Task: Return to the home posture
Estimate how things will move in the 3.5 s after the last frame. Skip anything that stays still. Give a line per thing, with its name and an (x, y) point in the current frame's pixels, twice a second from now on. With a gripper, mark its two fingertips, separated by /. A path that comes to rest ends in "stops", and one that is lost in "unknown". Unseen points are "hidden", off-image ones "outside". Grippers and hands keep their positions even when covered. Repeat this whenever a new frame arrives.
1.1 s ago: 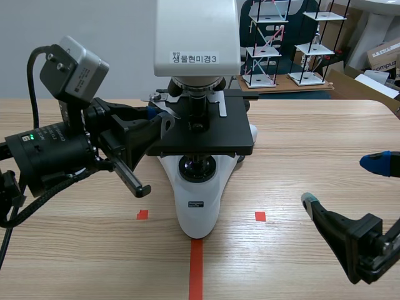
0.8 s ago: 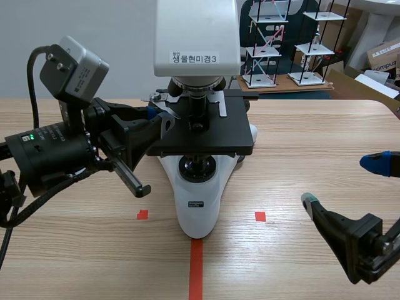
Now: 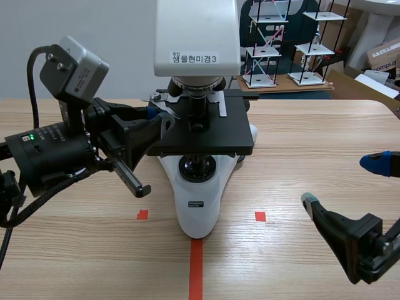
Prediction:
robot's left gripper: (171, 117)/(171, 117) (171, 117)/(171, 117) (150, 130)/(150, 130) (86, 149)/(97, 160) (29, 161)/(71, 204) (19, 174)/(64, 220) stops

